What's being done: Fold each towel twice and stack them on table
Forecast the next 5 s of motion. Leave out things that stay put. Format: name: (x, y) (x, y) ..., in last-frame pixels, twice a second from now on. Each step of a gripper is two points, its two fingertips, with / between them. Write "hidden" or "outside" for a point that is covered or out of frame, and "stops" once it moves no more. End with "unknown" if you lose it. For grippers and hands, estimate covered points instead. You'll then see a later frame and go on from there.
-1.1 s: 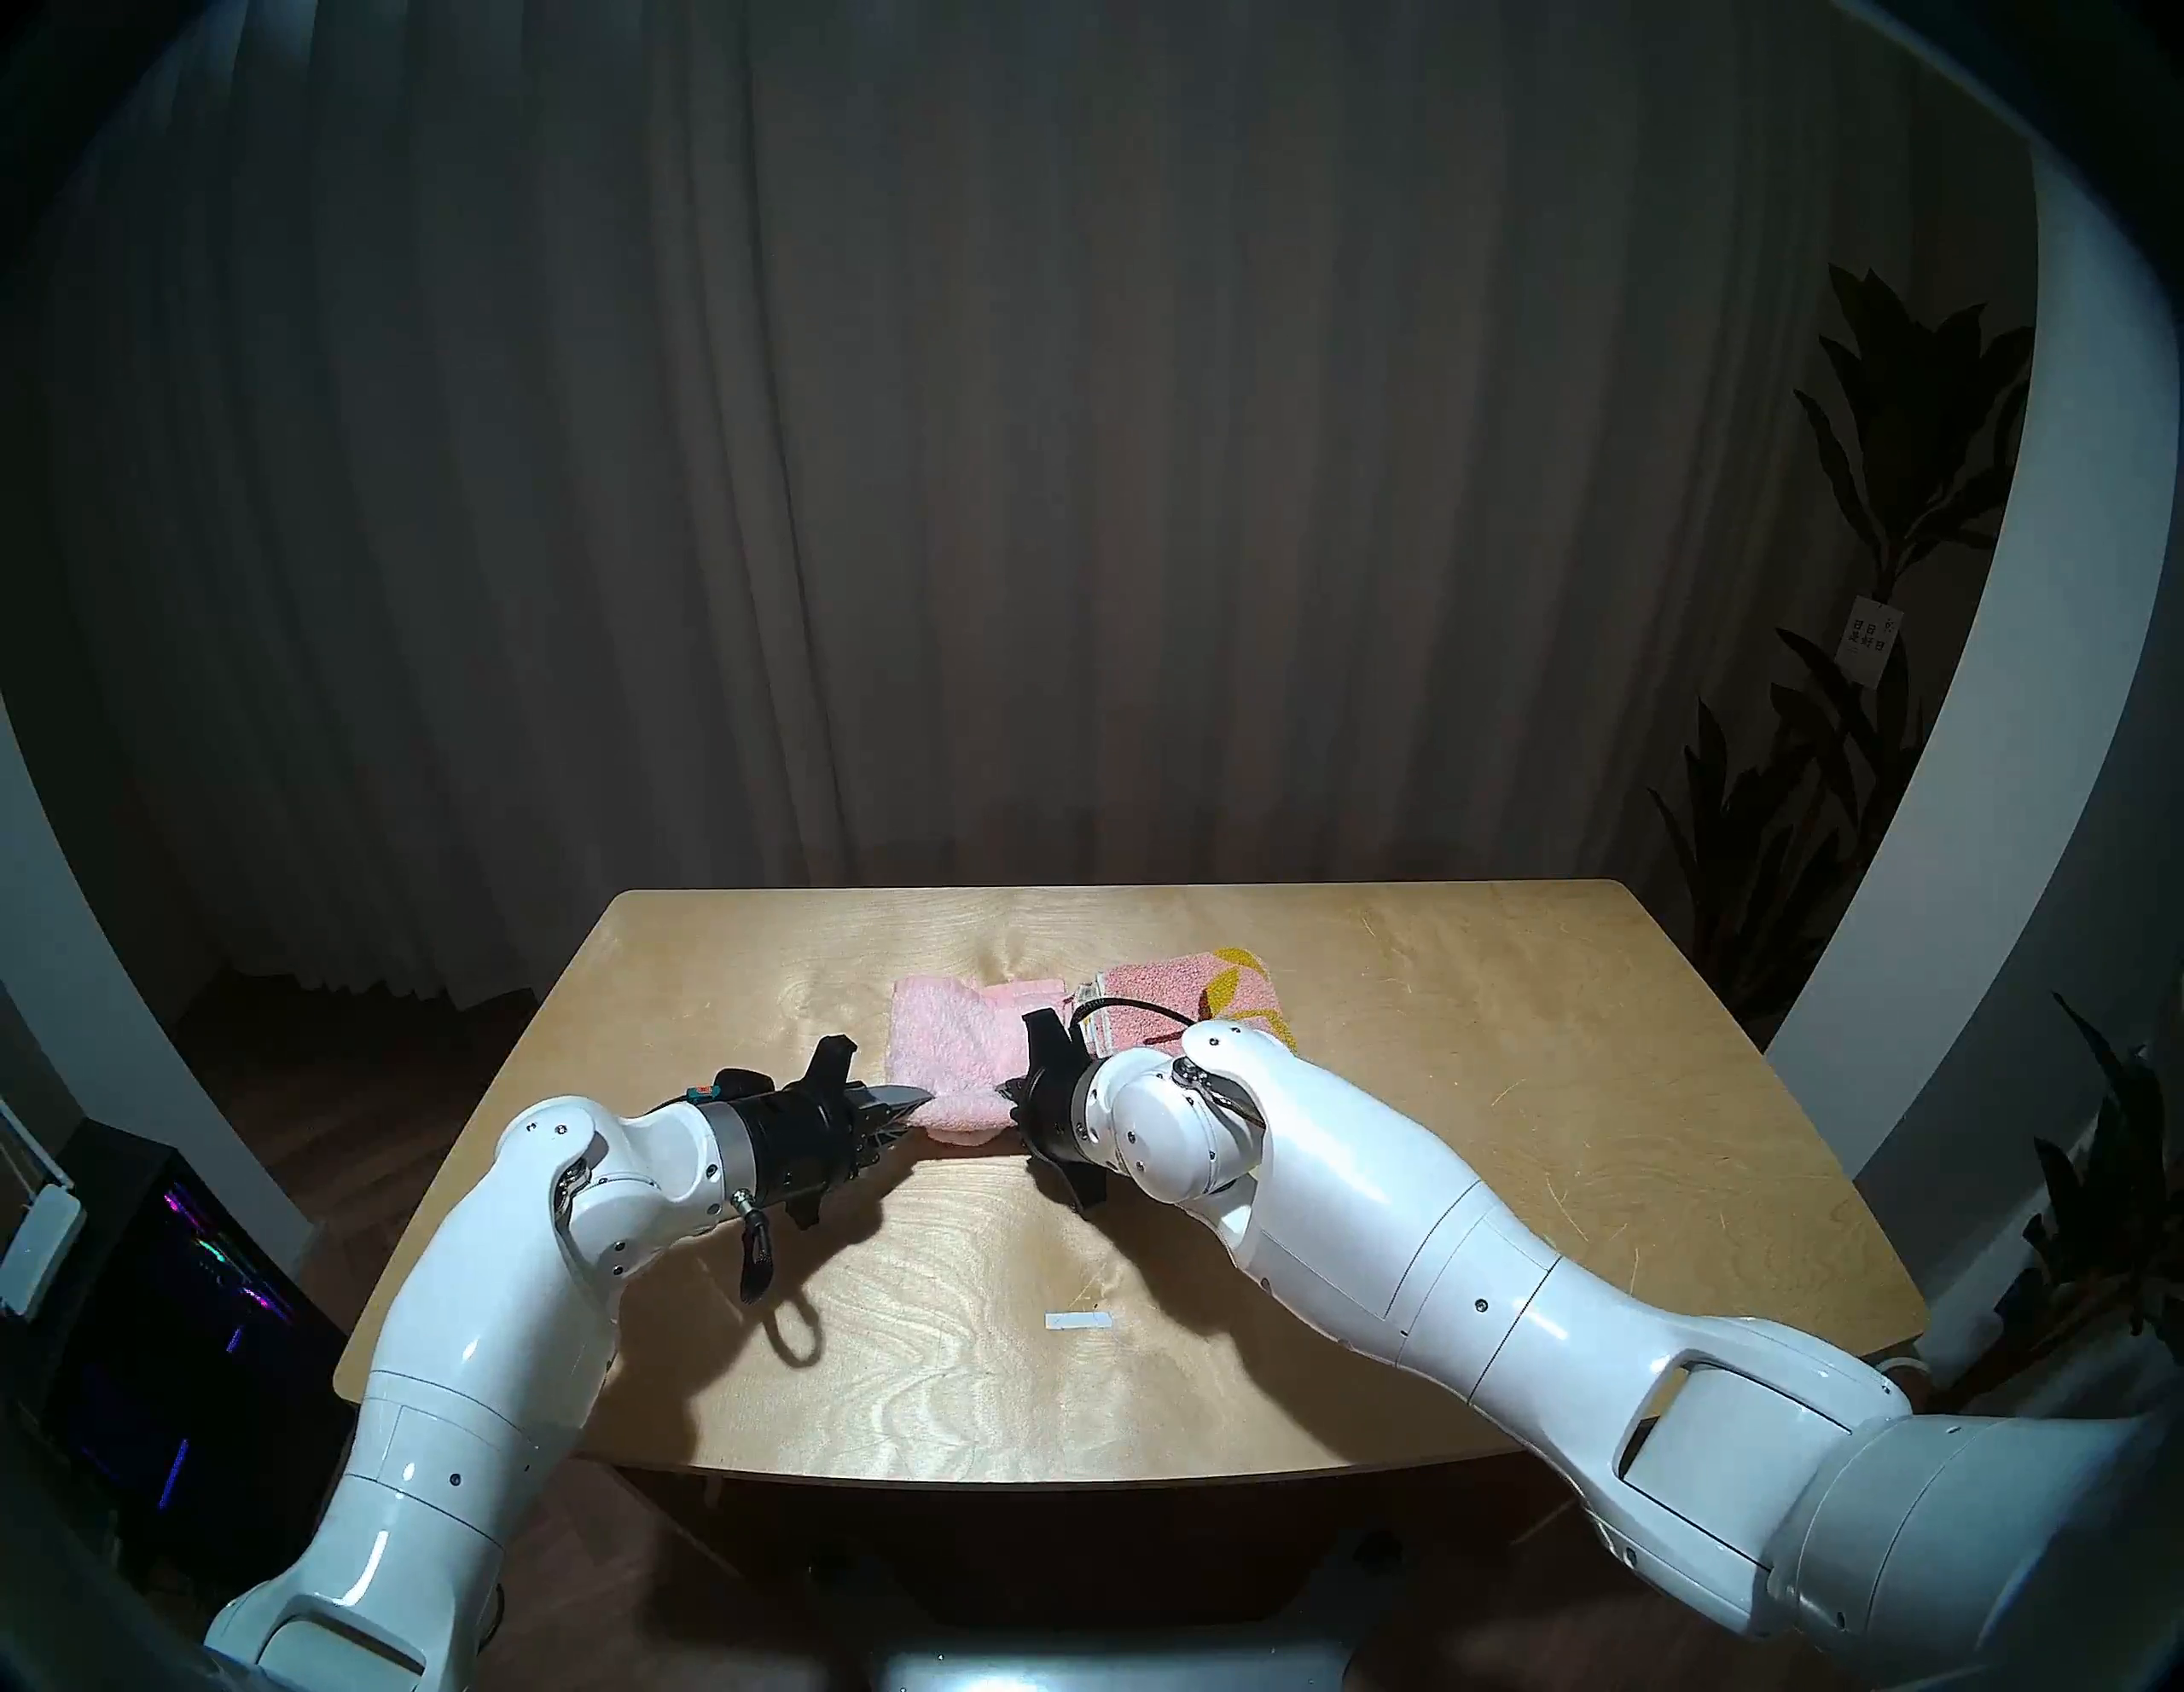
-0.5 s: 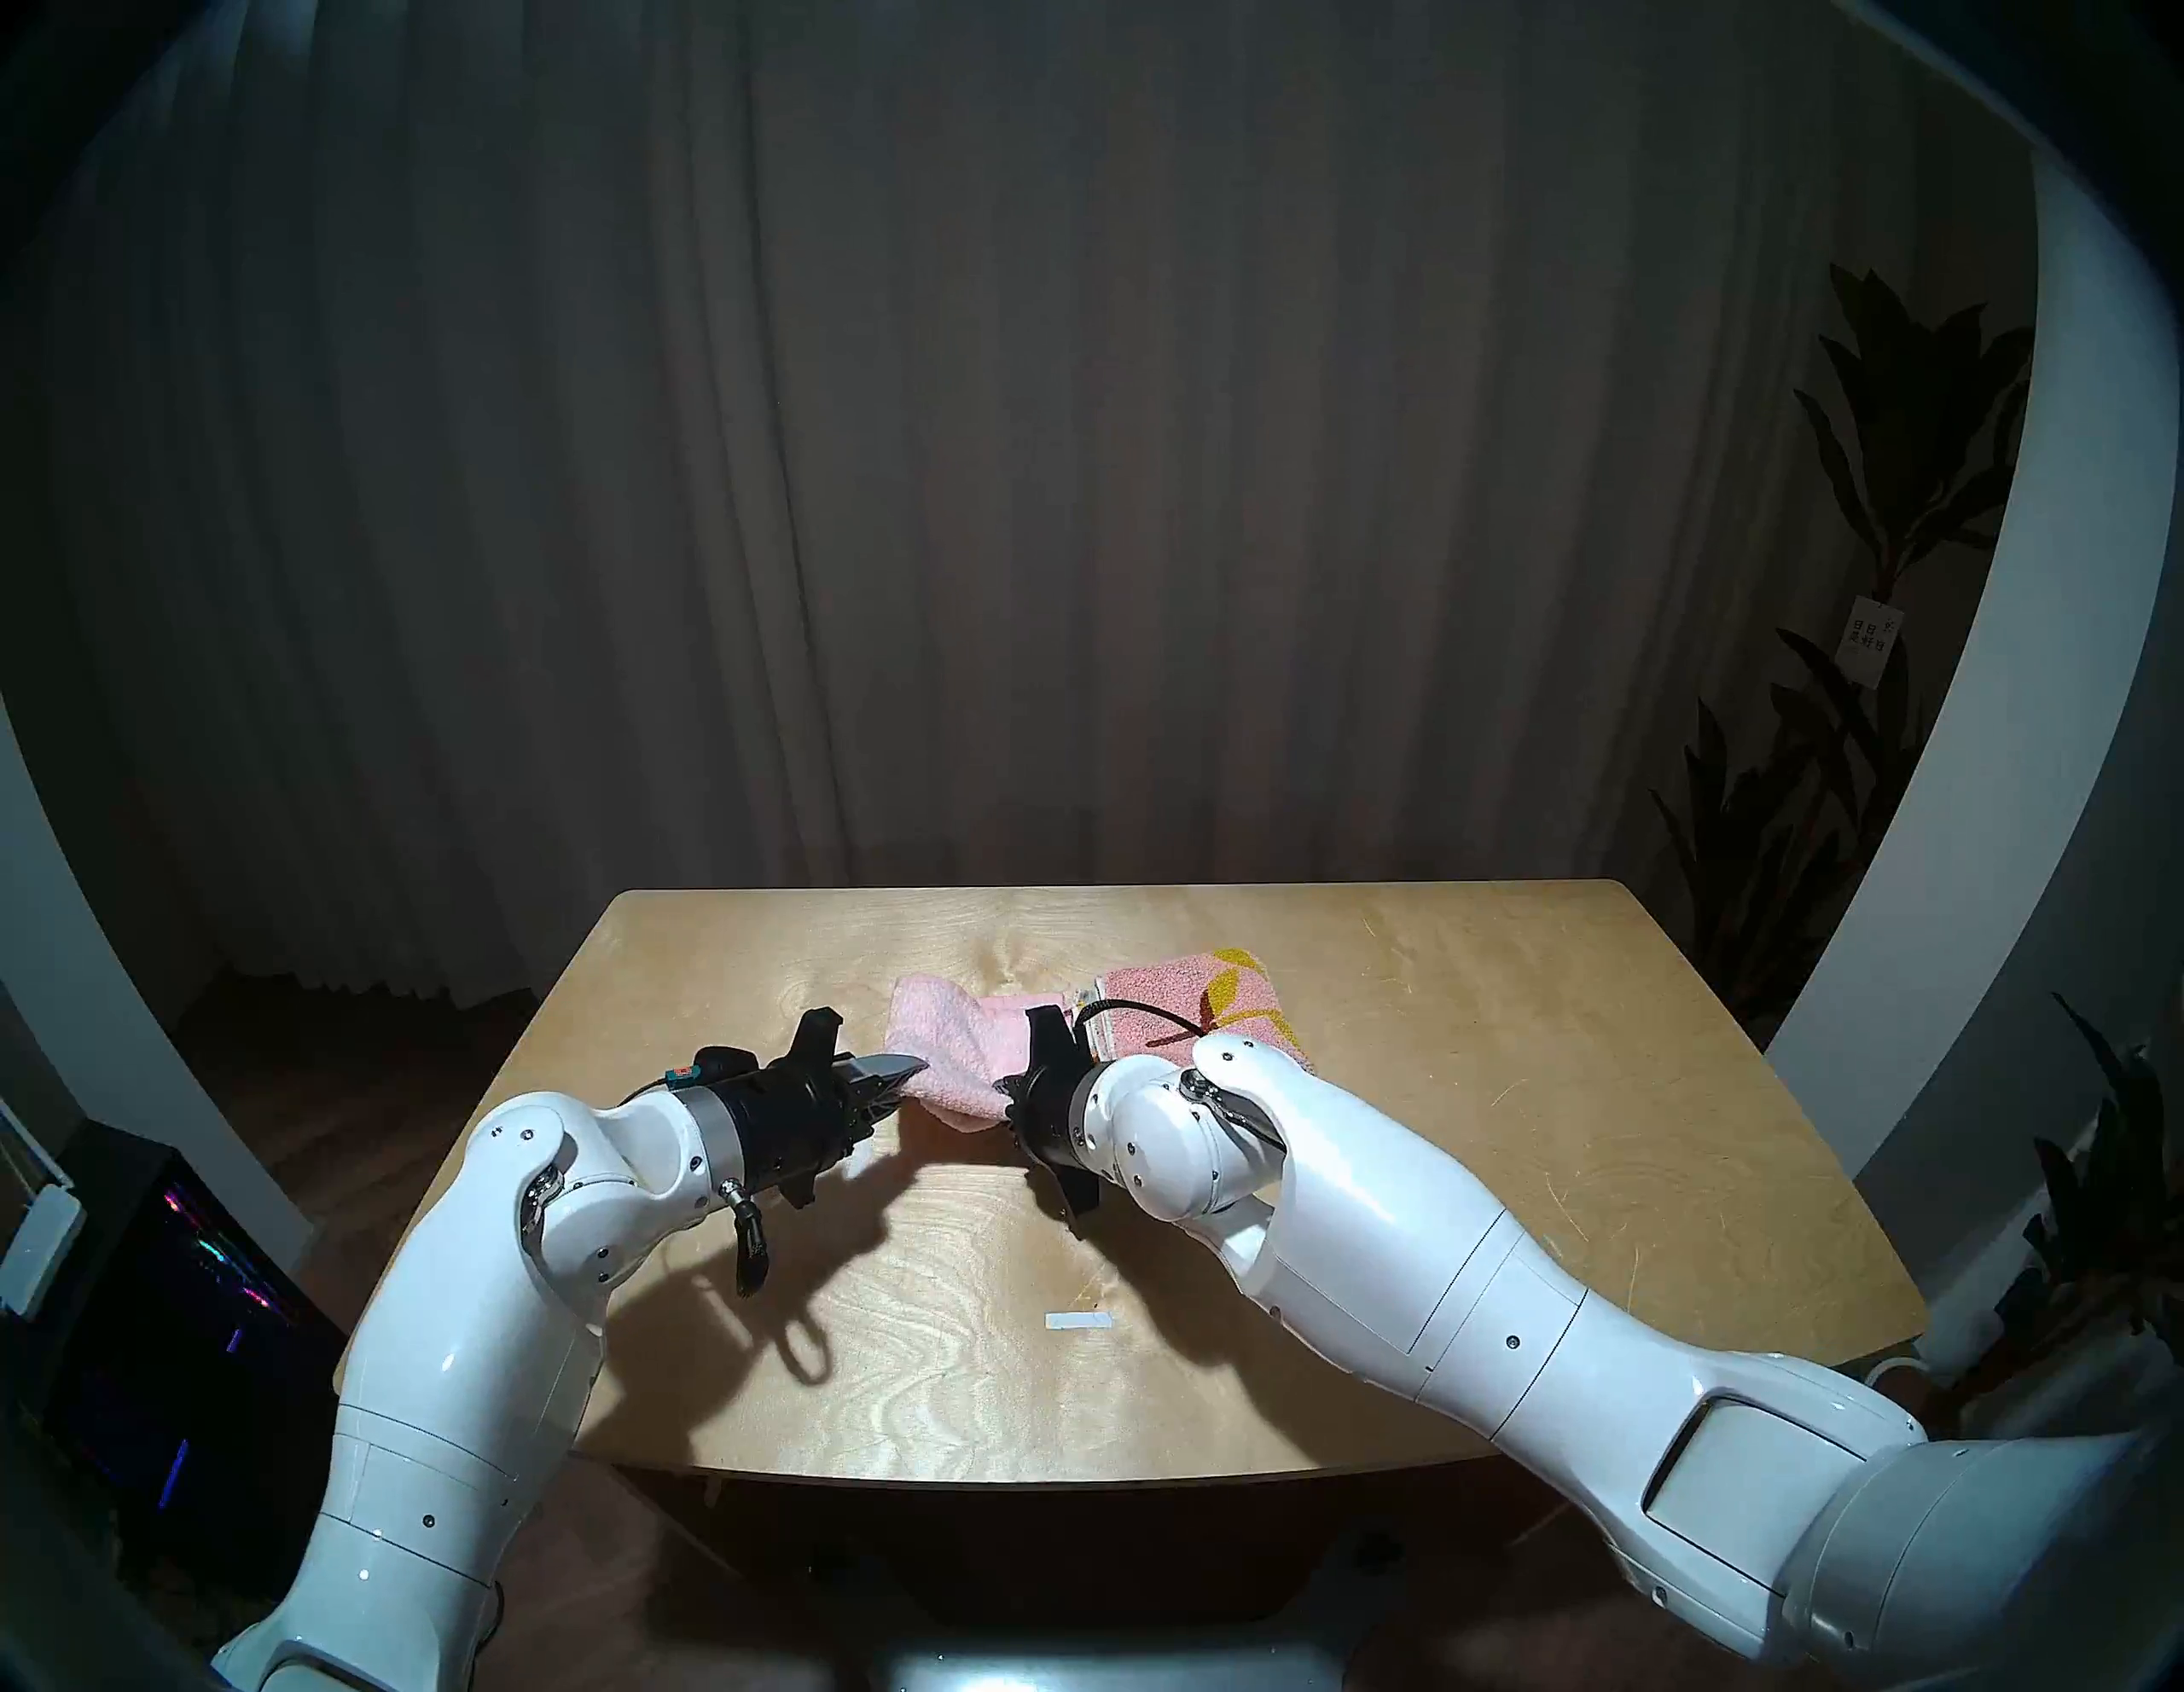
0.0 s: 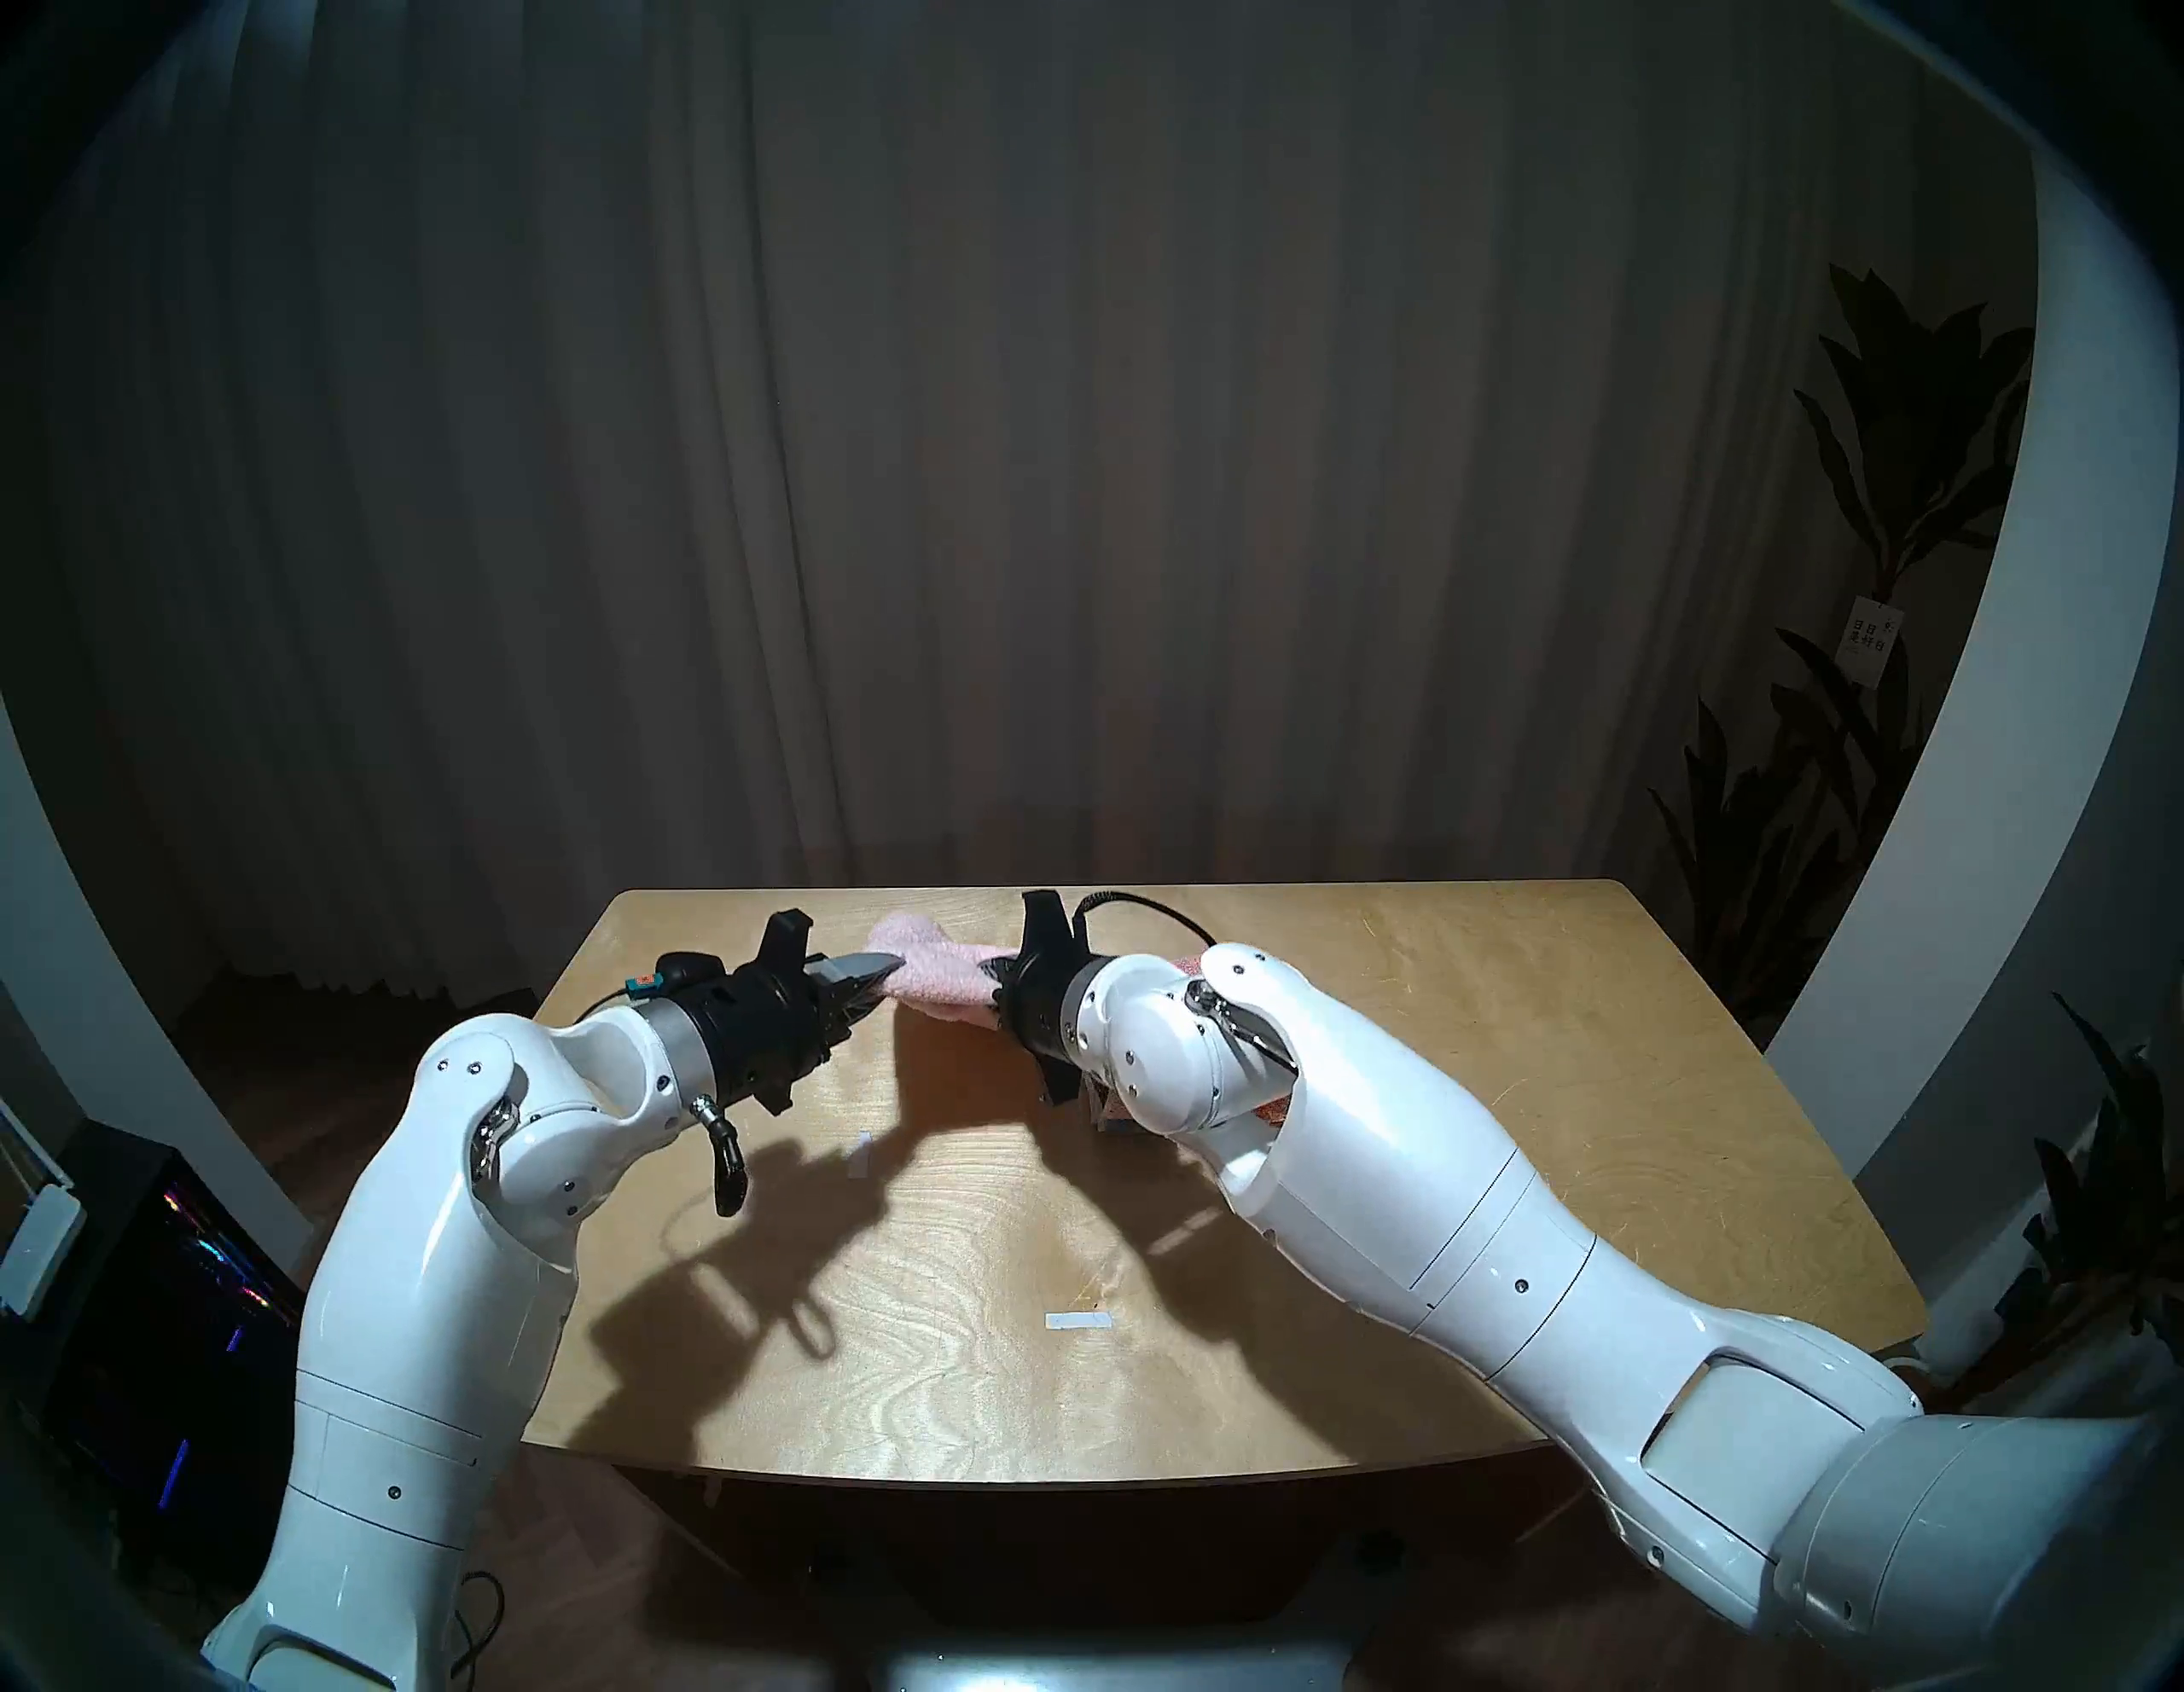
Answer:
light pink towel: (949, 972) (969, 839) (1093, 872) (1217, 904) (1225, 951) (1225, 973) (1225, 995) (1217, 1008) (1234, 1014) (1254, 1017) (1263, 1017)
coral patterned towel: (1191, 1040) (1191, 1040) (1191, 1040) (1191, 1040) (1191, 1041) (1193, 1044) (1194, 1047) (1194, 1050) (1212, 1060) (1226, 1068) (1228, 1068)
robot's left gripper: (901, 973)/(901, 970) (923, 858)/(923, 855) (1043, 858)/(1044, 855) (1066, 890)/(1067, 887) (1012, 847)/(1013, 844) (965, 880)/(966, 878) (976, 893)/(977, 890) (968, 897)/(968, 894) stops
robot's right gripper: (978, 982)/(977, 972) (1012, 845)/(1012, 834) (1193, 812)/(1193, 803) (1268, 878)/(1267, 869) (1237, 924)/(1236, 915) (1205, 1029)/(1202, 1021) (1252, 1024)/(1248, 1016) (1248, 1053)/(1225, 1013) (1285, 1075)/(1232, 1008) (1323, 1072)/(1266, 996) (1380, 1087)/(1313, 1013)

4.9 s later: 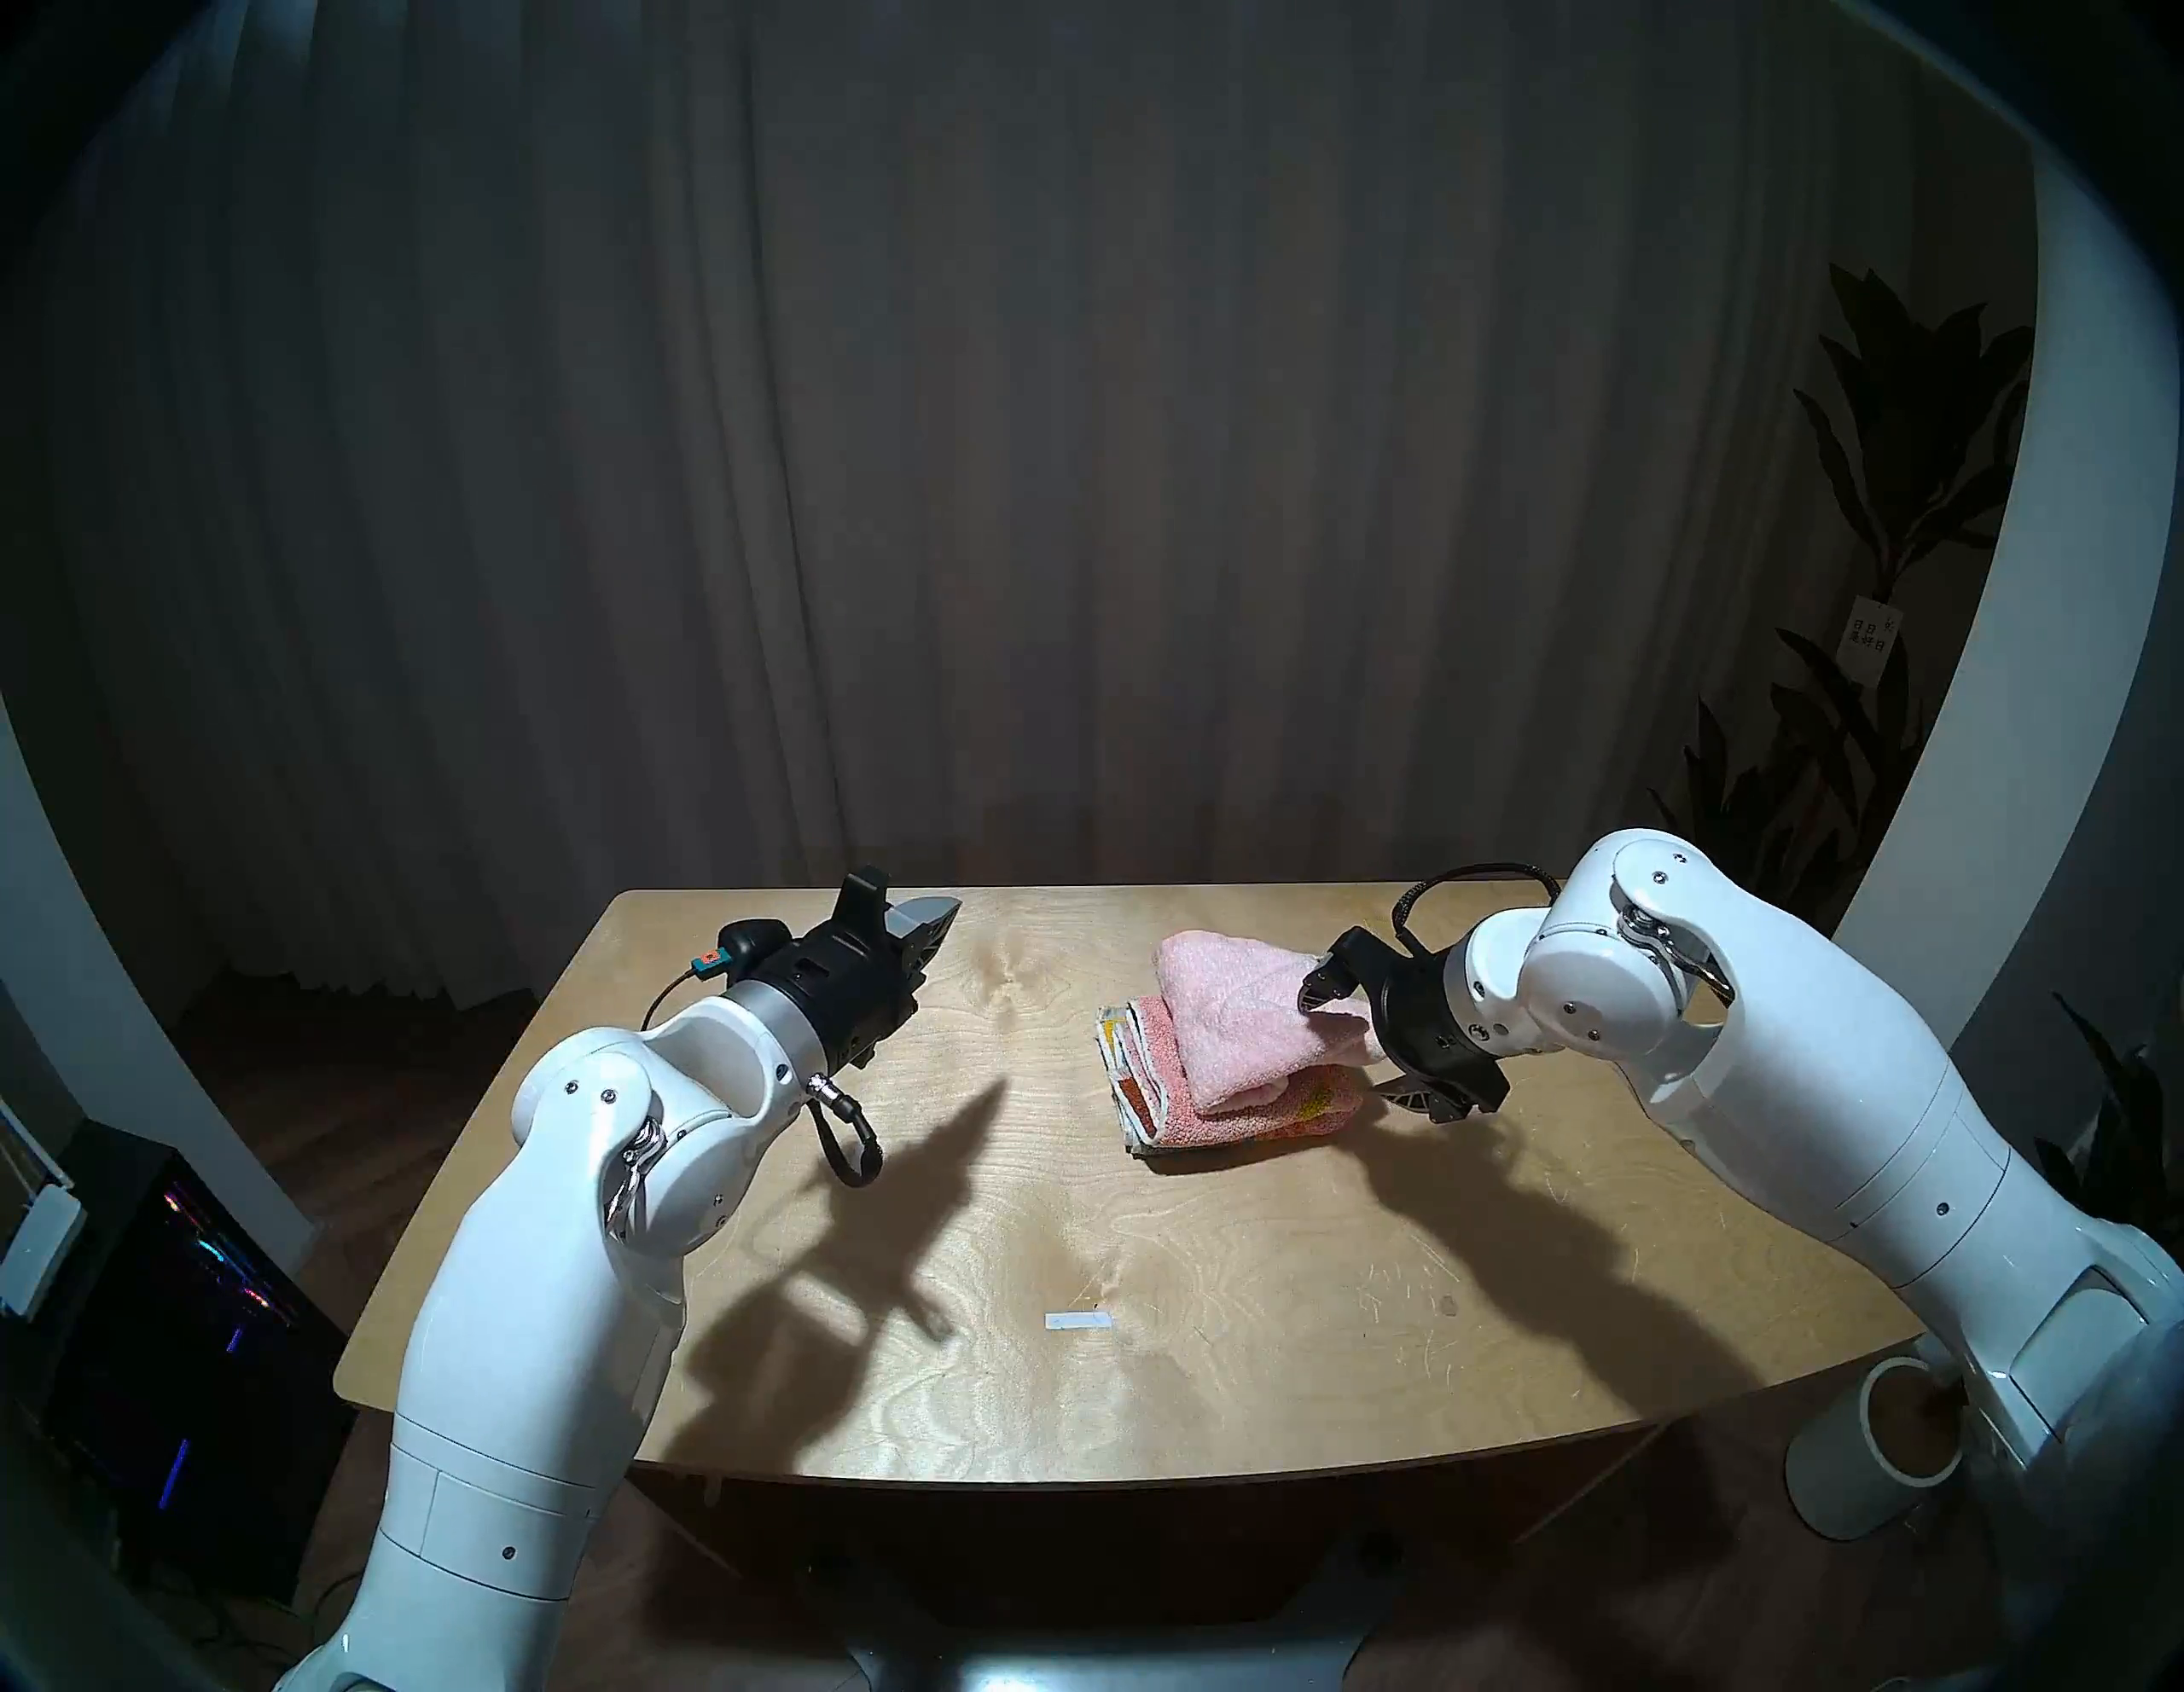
robot's left gripper: (959, 906)/(960, 903) (961, 921)/(962, 919) (945, 927)/(946, 925) (854, 910)/(855, 907) (720, 939)/(789, 889) (660, 935)/(751, 913) (663, 919)/(763, 921) (644, 914)/(747, 928) (626, 885)/(731, 901) (653, 869)/(754, 888) (656, 879)/(756, 901)
robot's right gripper: (1367, 1085)/(1301, 1011) (1422, 1122)/(1352, 1050) (1425, 1112)/(1358, 1034) (1506, 983)/(1437, 904) (1491, 914)/(1421, 849) (1472, 881)/(1400, 831) (1480, 845)/(1405, 813) (1425, 821)/(1349, 813) (1411, 792)/(1340, 796) (1447, 848)/(1382, 829) (1463, 859)/(1396, 841)

